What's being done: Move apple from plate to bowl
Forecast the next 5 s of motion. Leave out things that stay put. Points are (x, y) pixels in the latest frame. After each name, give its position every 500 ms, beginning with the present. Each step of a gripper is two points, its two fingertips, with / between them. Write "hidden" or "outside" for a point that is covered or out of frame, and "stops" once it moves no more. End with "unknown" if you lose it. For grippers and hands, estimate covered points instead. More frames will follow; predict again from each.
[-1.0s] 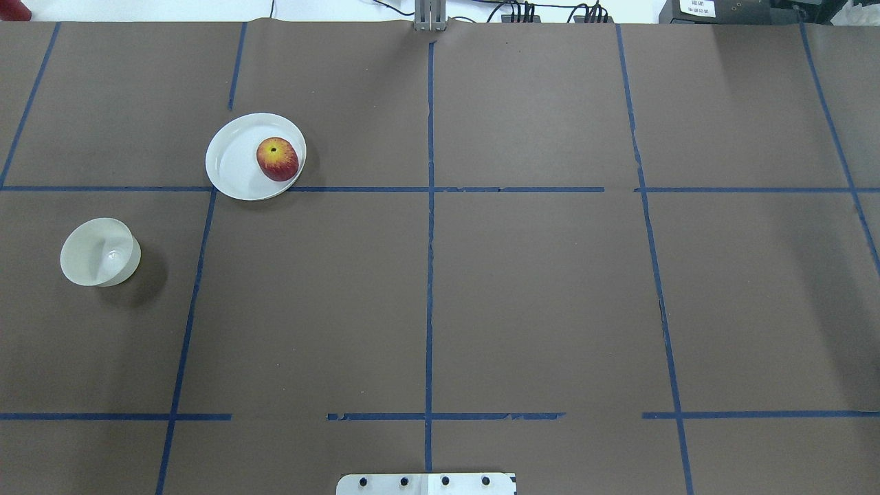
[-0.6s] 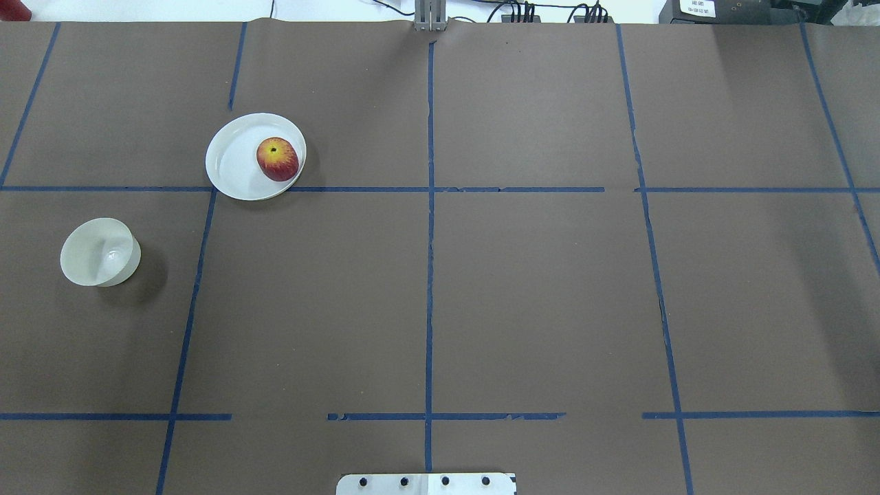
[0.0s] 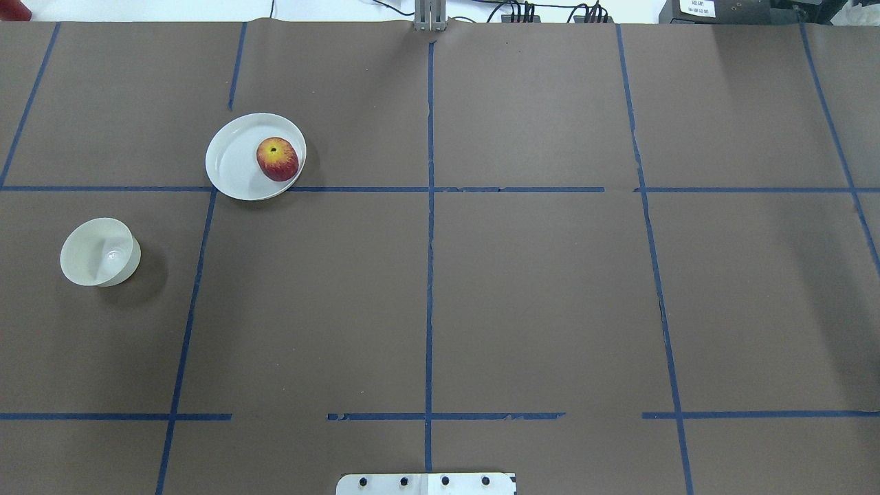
red apple: (278, 158) (278, 158) (278, 158) (278, 158) (278, 158) (278, 158) (278, 158) (248, 147) (210, 140) (160, 185) (111, 230)
robot's left gripper: outside outside/(29, 155) (139, 160)/(197, 157) (212, 142)/(263, 133) (248, 142)/(296, 132) (254, 155)/(300, 146) (251, 163)/(297, 155) (255, 159)/(289, 153) (188, 140)/(228, 136) (80, 204)/(122, 202) (70, 246)/(111, 242)

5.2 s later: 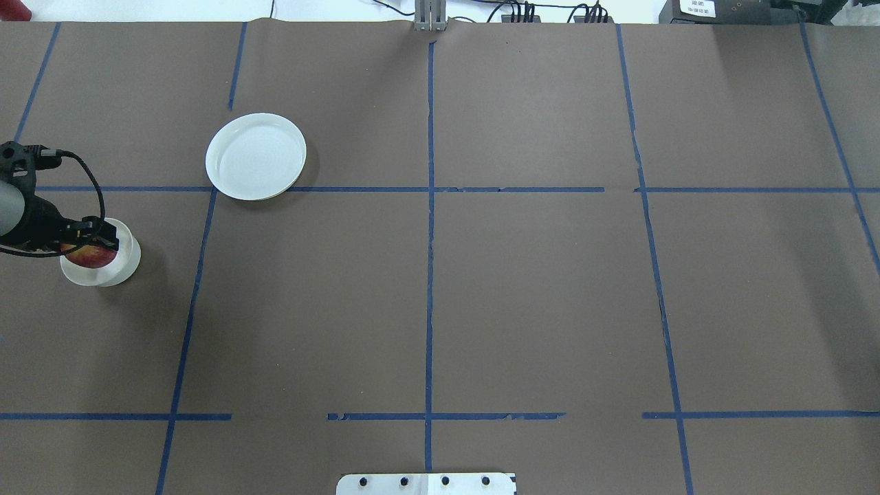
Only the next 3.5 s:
red apple: (91, 249) (113, 246) stops
robot's left gripper: (74, 251)/(114, 247) (70, 247)/(123, 245) outside/(48, 198) outside outside outside stops

